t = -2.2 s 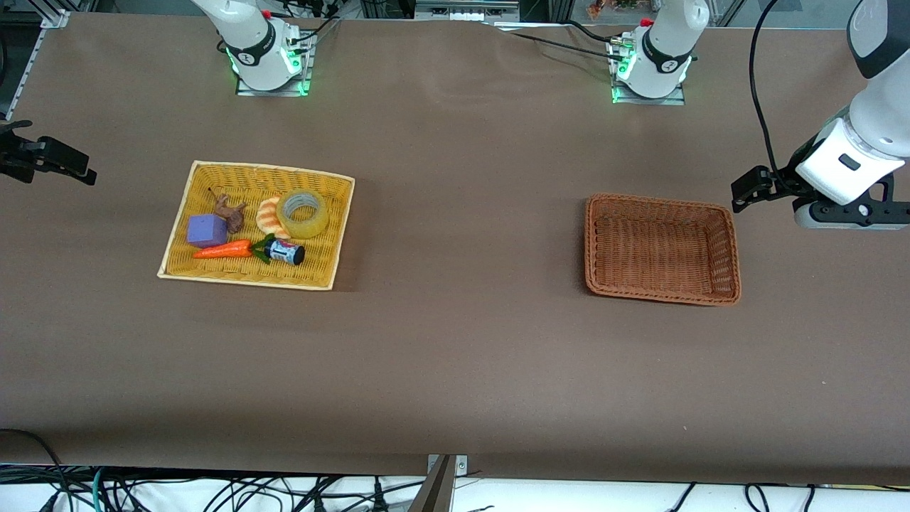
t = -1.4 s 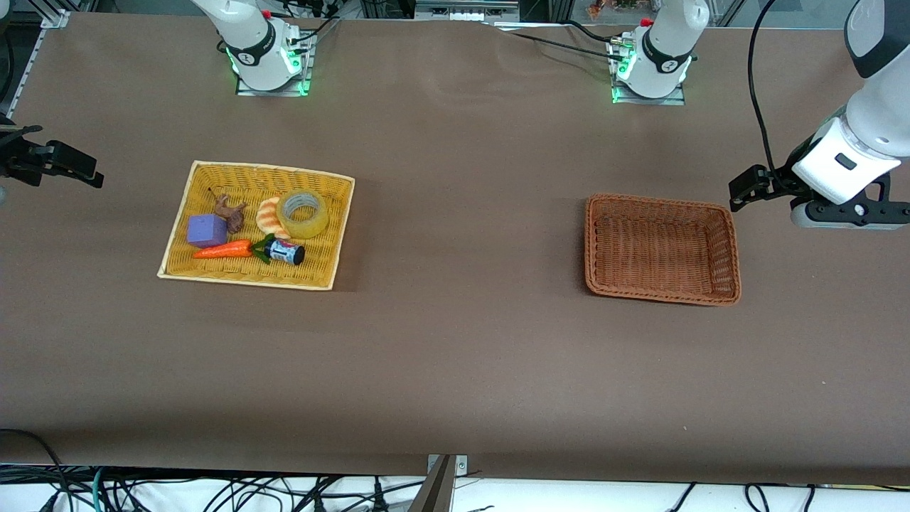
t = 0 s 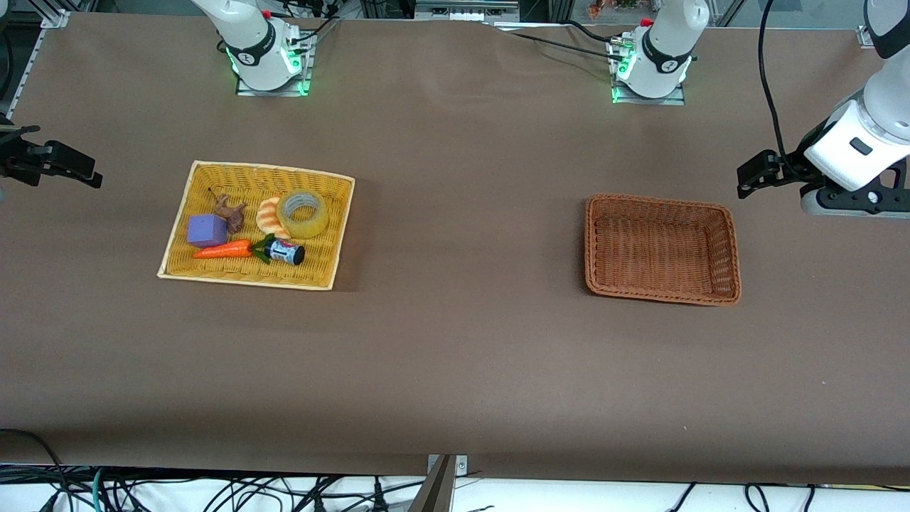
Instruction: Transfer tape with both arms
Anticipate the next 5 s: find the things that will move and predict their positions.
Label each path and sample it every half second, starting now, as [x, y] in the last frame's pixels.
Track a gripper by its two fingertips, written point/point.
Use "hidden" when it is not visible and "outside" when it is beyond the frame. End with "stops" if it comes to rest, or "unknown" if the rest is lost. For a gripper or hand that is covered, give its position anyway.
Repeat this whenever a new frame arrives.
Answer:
yellow tape roll: [303, 213] [303, 213] [303, 213] [303, 213] [303, 213] [303, 213] [304, 213] [335, 211] [365, 210] [395, 208] [427, 221]
robot's left gripper: [742, 192]/[799, 195] [742, 192]/[799, 195] [741, 192]/[799, 194] [731, 210]/[787, 213] [707, 226]/[763, 232] stops
robot's right gripper: [40, 180]/[98, 182] [39, 180]/[97, 182] [52, 182]/[108, 184] [168, 220]/[213, 221] [232, 212]/[270, 214] [251, 213]/[288, 215] [267, 217]/[301, 217] [281, 219]/[290, 219] [275, 208]/[285, 208] [367, 201]/[377, 203] [435, 219]/[443, 222]

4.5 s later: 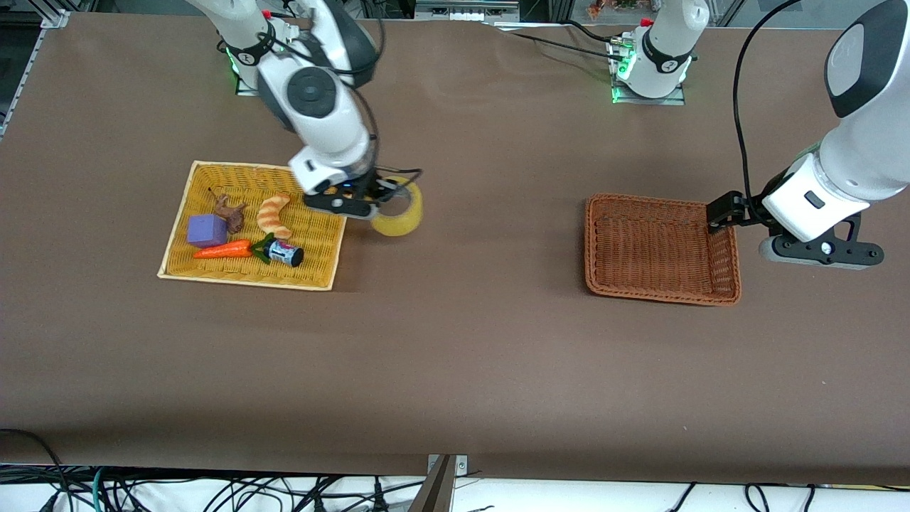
yellow tape roll: [395, 208] [427, 221] [460, 234] stops
robot's left gripper: [712, 227]/[768, 233] [712, 227]/[768, 233] [711, 227]/[767, 233] [710, 227]/[767, 233] [710, 227]/[766, 233] [685, 220]/[740, 229] [656, 218]/[710, 226] [659, 219]/[714, 227] [637, 219]/[689, 228] [506, 221]/[549, 233] [455, 219]/[491, 229]
robot's right gripper: [367, 201]/[377, 203] [435, 219]/[443, 222] [436, 227]/[445, 229] [437, 225]/[457, 231] [368, 241]/[414, 245] [197, 282]/[250, 281] [70, 248]/[126, 258] [41, 199]/[97, 212] [58, 185]/[116, 193] stops

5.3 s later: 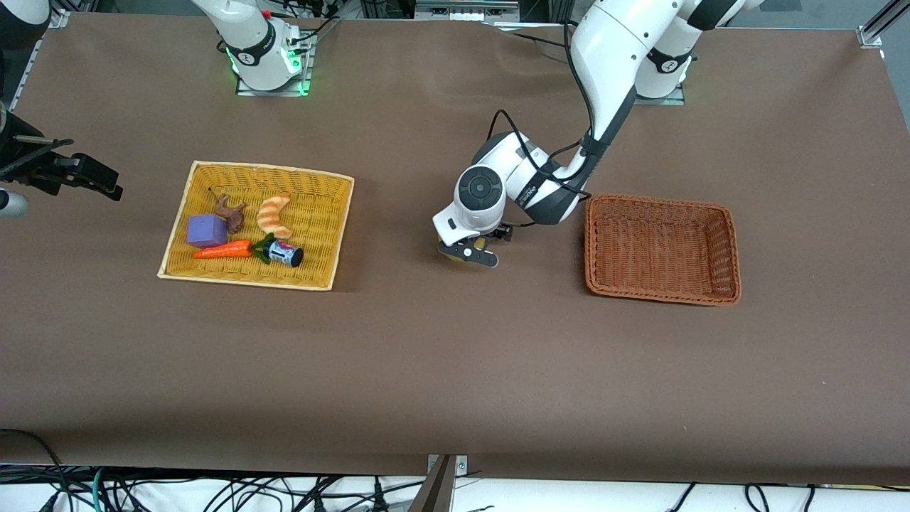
yellow tape roll: [461, 235] [461, 235] hidden hidden [571, 239] [627, 243] [647, 249] stops
robot's left gripper: [460, 224]/[495, 235] [471, 235]/[492, 241] [482, 239]/[490, 242] [539, 239]/[550, 240] [593, 241]/[603, 243] [648, 247]/[658, 250] [664, 253]/[675, 257] [667, 243]/[709, 258] [703, 201]/[758, 215] [744, 198]/[803, 205] [737, 193]/[795, 199]

